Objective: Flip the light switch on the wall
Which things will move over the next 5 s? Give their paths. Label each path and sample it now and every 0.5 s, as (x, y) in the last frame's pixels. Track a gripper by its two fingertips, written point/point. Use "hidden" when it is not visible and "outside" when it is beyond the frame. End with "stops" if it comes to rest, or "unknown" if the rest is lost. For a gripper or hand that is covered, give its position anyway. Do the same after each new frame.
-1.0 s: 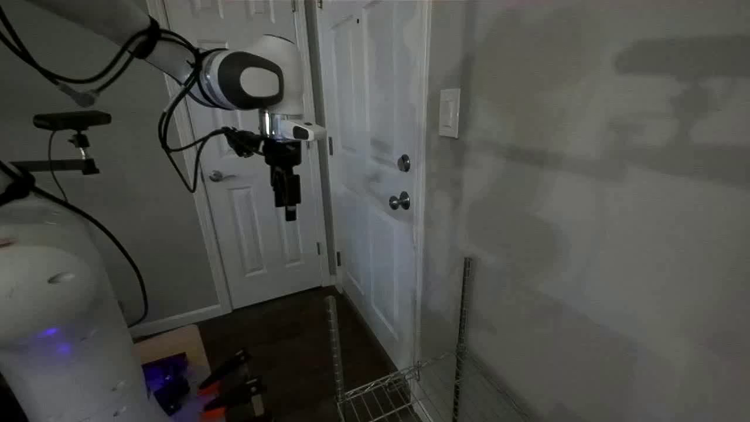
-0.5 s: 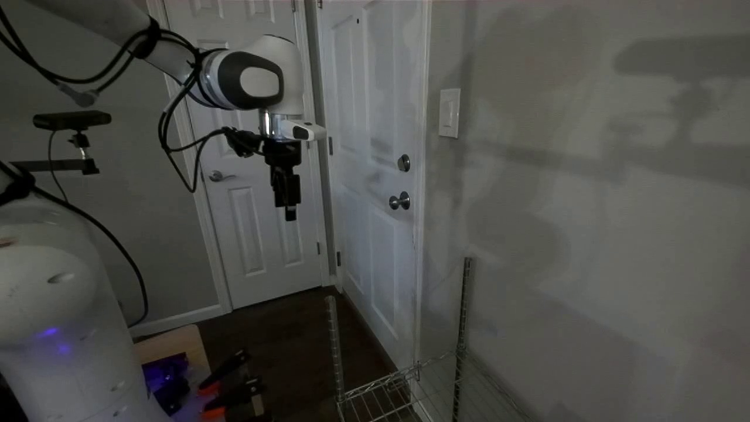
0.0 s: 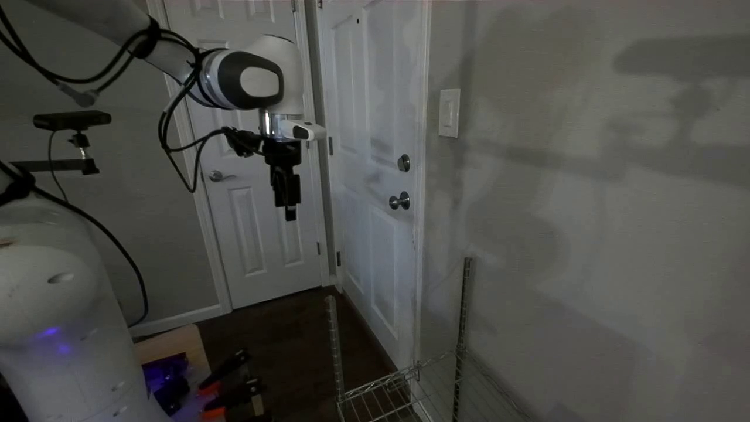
gripper: (291, 220)/(282, 208) (308, 215)/(297, 202) (356, 203)/(343, 197) (384, 178)/(378, 177) (397, 160)/(396, 160) (406, 135)/(405, 136) (412, 126)/(411, 126) (421, 116)/(420, 116) (433, 113)/(432, 113) (440, 108)/(439, 109) (448, 109)/(448, 109)

